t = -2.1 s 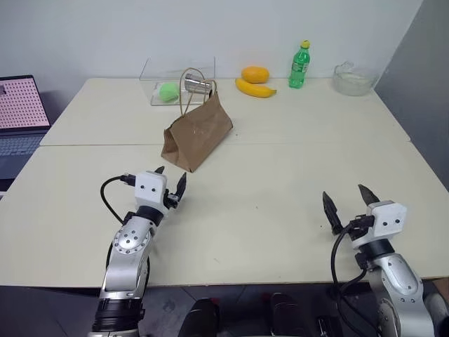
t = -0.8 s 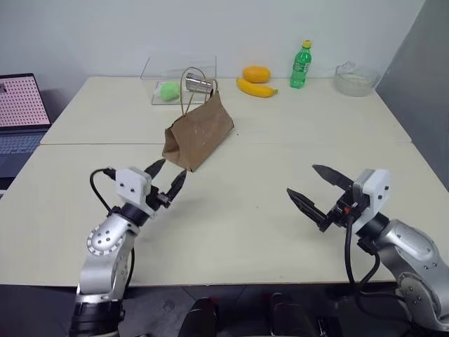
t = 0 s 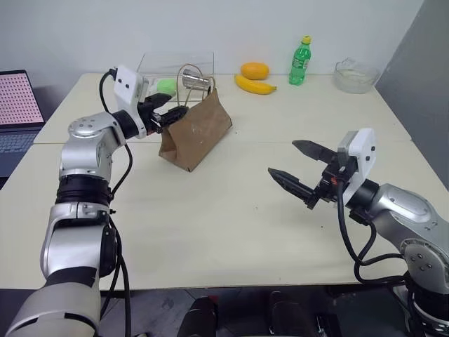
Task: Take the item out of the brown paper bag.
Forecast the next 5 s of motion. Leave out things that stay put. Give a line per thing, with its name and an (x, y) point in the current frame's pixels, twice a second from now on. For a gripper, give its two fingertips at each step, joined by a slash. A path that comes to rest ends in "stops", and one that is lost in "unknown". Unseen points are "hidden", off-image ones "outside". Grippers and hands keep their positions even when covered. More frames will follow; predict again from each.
brown paper bag: (197, 131) (197, 131) (195, 128) (203, 129) (222, 131) (231, 136) (229, 139) (227, 144) (224, 148) stops
left gripper: (172, 96)/(189, 107) (183, 84)/(199, 94) (196, 82)/(198, 85) (216, 72)/(218, 75) (243, 65)/(244, 69) (251, 75)/(252, 78) (249, 81)/(250, 84) (245, 94)/(246, 96) (235, 100)/(238, 108) (220, 101)/(229, 120) (203, 117)/(216, 137)
right gripper: (268, 168)/(292, 142) (264, 161)/(289, 133) (258, 178)/(278, 145) (264, 185)/(284, 153) (273, 188)/(296, 157) (280, 179)/(308, 152) (282, 177)/(311, 150) (281, 177)/(310, 151) (280, 178)/(309, 151) (278, 178)/(305, 152) (272, 179)/(295, 156)

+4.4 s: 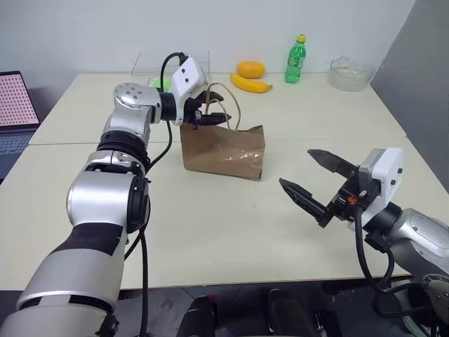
brown paper bag: (222, 148) (222, 148) (222, 148) (222, 148) (221, 150) (219, 158) (217, 171) (215, 184) (214, 189) stops
left gripper: (224, 98)/(232, 117) (206, 114)/(218, 134) (189, 130)/(205, 151) (181, 149)/(202, 169) (180, 167)/(202, 185) (179, 176)/(198, 197) (177, 182)/(190, 209) (175, 188)/(183, 221) (187, 199)/(188, 234) (193, 204)/(192, 239) (195, 205)/(194, 241)
right gripper: (279, 178)/(307, 151) (273, 179)/(297, 155) (268, 179)/(286, 159) (268, 147)/(275, 138) (257, 118)/(259, 116) (244, 147)/(247, 141) (244, 183)/(250, 167) (245, 219)/(253, 194) (248, 239)/(256, 209) (250, 249)/(257, 217) (255, 256)/(261, 223)

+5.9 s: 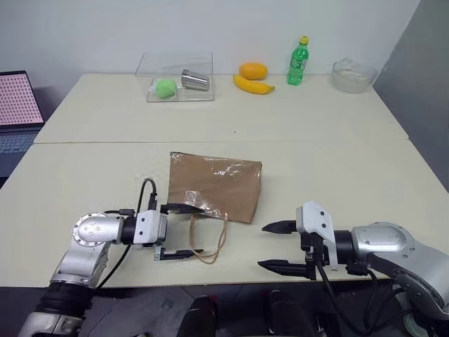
brown paper bag: (214, 189) (215, 188) (215, 181) (215, 179) (215, 176) (217, 173) (222, 169) (223, 162) (222, 157) (221, 169) (221, 173)
left gripper: (205, 211)/(203, 251) (226, 202)/(225, 212) (241, 182)/(241, 184) (245, 174)/(245, 176) (247, 168)/(247, 171) (251, 145)/(252, 148) (253, 108)/(254, 111) (249, 73)/(250, 76) (252, 91)/(252, 94) (262, 106)/(262, 109) (263, 114)/(263, 117)
right gripper: (257, 263)/(262, 229) (252, 264)/(256, 229) (217, 253)/(224, 220) (199, 252)/(210, 223) (197, 245)/(204, 230) (209, 234)/(210, 231) (221, 228)/(222, 225) (222, 227)/(223, 225) (226, 222)/(233, 202) (240, 216)/(254, 181) (223, 193)/(234, 169)

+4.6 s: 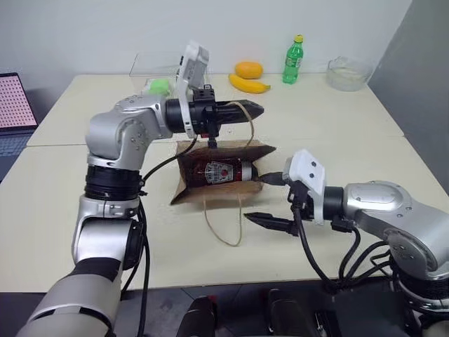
red ketchup bottle: (220, 172) (220, 172) (220, 172) (220, 173) (222, 168) (226, 173) (216, 170) (217, 86) (305, 141) (342, 169) (342, 170)
left gripper: (264, 108)/(264, 111) (263, 116)/(263, 119) (265, 117)/(265, 119) (265, 112)/(265, 115) (265, 111)/(265, 114) (258, 107)/(258, 110) (255, 103)/(255, 105) (253, 103)/(253, 106) (254, 103)/(254, 106) (253, 101)/(253, 104) (247, 96)/(249, 102)
right gripper: (243, 214)/(258, 178) (218, 188)/(228, 166) (221, 183)/(230, 163) (230, 183)/(235, 164) (234, 177)/(236, 161) (241, 178)/(239, 162) (239, 180)/(239, 162) (217, 132)/(236, 97) (306, 165)/(319, 143) (341, 180)/(352, 162) (310, 185)/(330, 158)

